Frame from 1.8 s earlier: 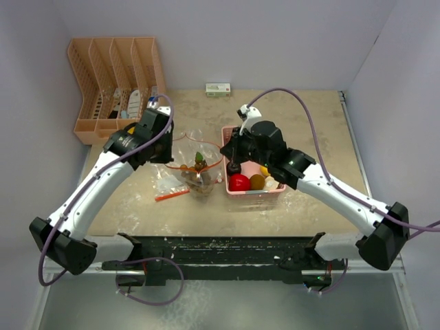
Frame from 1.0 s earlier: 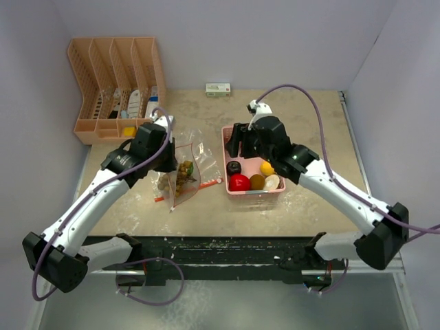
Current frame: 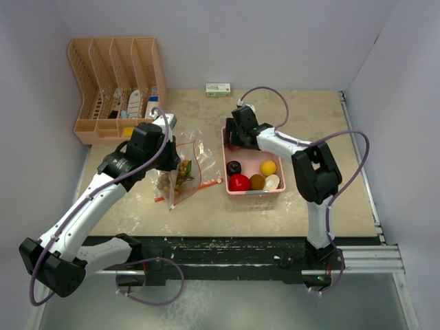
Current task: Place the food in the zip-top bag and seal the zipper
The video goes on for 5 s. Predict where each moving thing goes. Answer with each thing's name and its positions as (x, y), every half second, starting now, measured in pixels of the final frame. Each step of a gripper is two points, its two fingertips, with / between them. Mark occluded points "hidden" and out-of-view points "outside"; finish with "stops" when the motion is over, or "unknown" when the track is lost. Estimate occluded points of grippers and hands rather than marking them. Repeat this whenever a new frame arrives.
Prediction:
reddish peach: (233, 143) (233, 142) (232, 133) (199, 150) hidden hidden hidden hidden (177, 194) stops
brown kiwi: (257, 182) (257, 182) (257, 182) (257, 182) hidden hidden hidden hidden (252, 178) (251, 173) (232, 157)
robot's right gripper: (226, 142)/(241, 143) (229, 146)/(242, 147) (226, 135)/(240, 134) (194, 160)/(204, 151) (182, 176)/(193, 169) (182, 167)/(203, 158) (221, 156)/(245, 153) (248, 174)/(272, 177) (245, 175)/(265, 181) (246, 172)/(254, 175) (245, 153)/(253, 155)

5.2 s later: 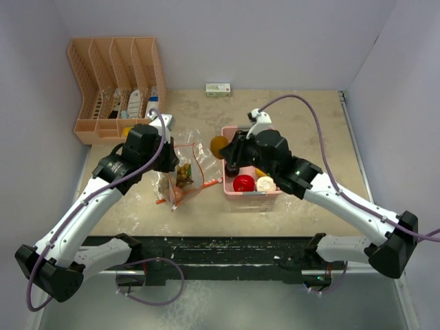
brown kiwi: (219, 147) (193, 172) (183, 187) (182, 190) stops
white and brown mushroom: (265, 184) hidden (265, 184) (266, 184) (267, 185) (265, 185) (267, 186) hidden hidden (251, 170) (251, 170)
robot's right gripper: (221, 151)/(229, 149) (190, 168)/(199, 163) (199, 165)/(221, 158) (250, 169)/(269, 171) (257, 180)/(273, 182) (260, 181)/(263, 181) (260, 170)/(268, 171) (258, 178)/(275, 179) (257, 189)/(274, 189) (253, 182)/(268, 183) (246, 163)/(261, 164)

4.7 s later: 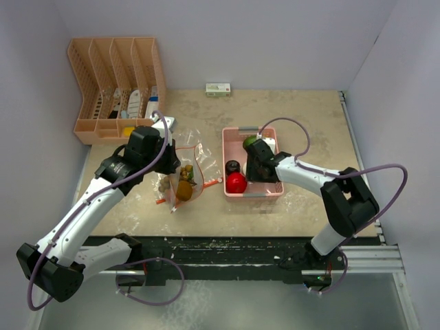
pink plastic basket: (252, 163) (253, 163) (255, 163) (257, 164) (258, 166) (258, 168) stops
white and brown mushroom: (251, 170) (251, 169) (257, 172) (267, 176) (271, 179) (270, 182) (269, 183) (265, 171) (231, 157) (194, 169) (190, 164)
red tomato: (236, 183) (237, 184) (243, 185) (253, 185) (257, 187) (257, 191) stops
dark plum: (232, 168) (233, 168) (235, 171) (238, 176) (239, 179) (239, 182) stops
yellow lemon: hidden (269, 164) (270, 164) (272, 166) hidden hidden hidden (274, 176) (274, 178) hidden hidden
green and orange mango: (257, 143) hidden hidden hidden hidden hidden (262, 150) (262, 150) hidden (264, 148) (264, 148)
robot's right gripper: (251, 178)/(265, 179) (243, 154)/(261, 155) (242, 162)/(259, 162) (242, 167)/(261, 167) (255, 162)/(275, 163) (259, 177)/(278, 178) (262, 180)/(270, 180) (261, 160)/(267, 161) (214, 147)/(218, 145) (180, 160)/(184, 158) (178, 159)/(192, 157)

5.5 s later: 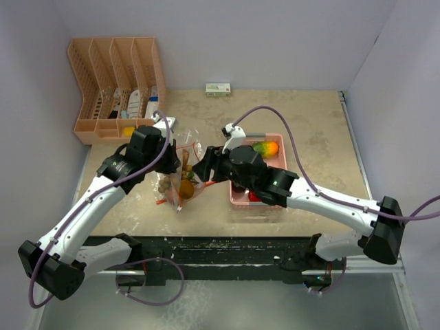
clear zip-top bag with orange zipper: (181, 175) (187, 167) (192, 159) (190, 153) (187, 147) (185, 140) (184, 142) (190, 161) (194, 176) (192, 179) (191, 181)
clear zip-top bag with orange zipper: (184, 166) (186, 166) (188, 167) (189, 168) (190, 169) stops
reddish peach: (177, 195) (183, 188) (188, 182) (188, 176) (188, 170) (187, 165) (186, 164) (181, 176) (178, 185) (180, 187) (180, 189)
brown kiwi: (186, 189) (190, 181) (193, 173) (190, 164) (186, 154) (182, 145) (181, 144) (188, 163) (193, 178) stops
white and brown mushroom: (185, 159) hidden hidden hidden hidden hidden (190, 138) (193, 168) (195, 189) stops
bunch of small tan fruit with leaves: (177, 179) (183, 175) (188, 171) (190, 167) (192, 164) (193, 160) (193, 162) (188, 181) (184, 195) (184, 198) (184, 200)
robot's left gripper: (180, 163)/(180, 163) (181, 163)/(181, 163) (168, 154)/(190, 162) (170, 168)/(190, 177) (172, 169)/(189, 175) (178, 162)/(190, 165) (179, 151)/(179, 151) (175, 152)/(175, 152) (185, 171)/(185, 171) (183, 172)/(183, 172) (181, 173)/(181, 173)
robot's right gripper: (193, 167)/(208, 164) (198, 180)/(199, 180) (207, 154)/(207, 154) (198, 138)/(198, 138) (193, 130)/(193, 130) (189, 122)/(189, 122) (192, 126)/(192, 126) (210, 140)/(221, 142) (201, 151)/(207, 138) (186, 170)/(185, 159) (179, 168)/(178, 159)

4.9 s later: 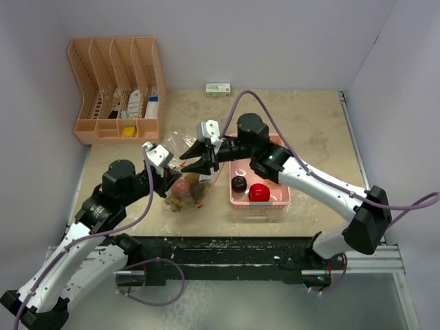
clear zip-top bag with orange zipper: (191, 181) (190, 181) (190, 181) (189, 181) (186, 183) (182, 185) (182, 184) (183, 184) (183, 184) (183, 184) (187, 181)
white and brown mushroom: (199, 190) (197, 191) (197, 191) (195, 191) (193, 192) (190, 194) (190, 194) (190, 193) (190, 193) (190, 193) (194, 192)
bunch of small tan fruit with leaves: (184, 199) (183, 200) (183, 200) (182, 200) (176, 203) (169, 207) (169, 205) (169, 206) (169, 205) (169, 205) (173, 202)
robot's left gripper: (181, 173)/(181, 173) (180, 173)/(180, 173) (179, 174)/(179, 174) (178, 174)/(178, 174) (175, 173)/(175, 173) (174, 170)/(174, 170) (174, 170)/(174, 170) (174, 170)/(174, 170) (173, 170)/(173, 170) (173, 170)/(173, 170) (179, 164)/(181, 166)
robot's right gripper: (181, 169)/(180, 158) (176, 172)/(175, 164) (175, 175)/(172, 162) (174, 168)/(174, 166) (176, 163)/(176, 162) (182, 167)/(181, 150) (179, 167)/(175, 147) (175, 167)/(171, 153) (175, 166)/(171, 157) (173, 163)/(173, 161) (174, 162)/(173, 160)

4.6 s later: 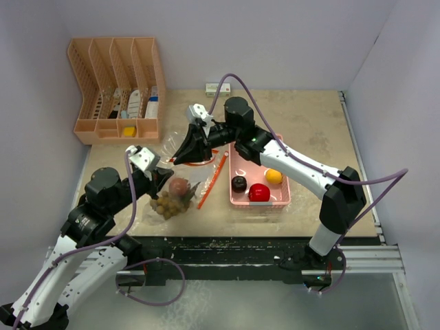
clear zip-top bag with orange zipper: (183, 184) (189, 180) (192, 178) (188, 181) (185, 182) (189, 180) (194, 178) (202, 179) (205, 181) (206, 186) (210, 195)
reddish peach: (179, 187) (185, 184) (188, 183) (185, 185) (182, 185) (184, 183) (188, 181) (195, 176) (194, 178) (198, 184) (204, 196)
white and brown mushroom: (190, 193) (195, 192) (199, 191) (196, 193) (194, 193) (194, 192) (194, 191) hidden hidden hidden (216, 201)
bunch of small tan fruit with leaves: (169, 205) (175, 201) (178, 199) (176, 202) (174, 202) (176, 199) (178, 196) (187, 187) (188, 187) (190, 194) (197, 210)
robot's left gripper: (174, 170)/(174, 170) (182, 164)/(183, 165) (183, 165)/(183, 165) (176, 169)/(176, 169) (171, 167)/(171, 167) (173, 166)/(174, 168) (179, 156)/(186, 163) (186, 152)/(191, 157) (184, 155)/(189, 162) (178, 161)/(186, 177) (195, 161)/(200, 176)
robot's right gripper: (173, 162)/(172, 160) (174, 161)/(174, 159) (175, 163)/(175, 161) (177, 166)/(176, 164) (181, 166)/(181, 164) (190, 157)/(190, 155) (190, 158)/(190, 156) (191, 158)/(191, 156) (193, 162)/(193, 160) (199, 170)/(198, 169) (202, 173)/(201, 171)

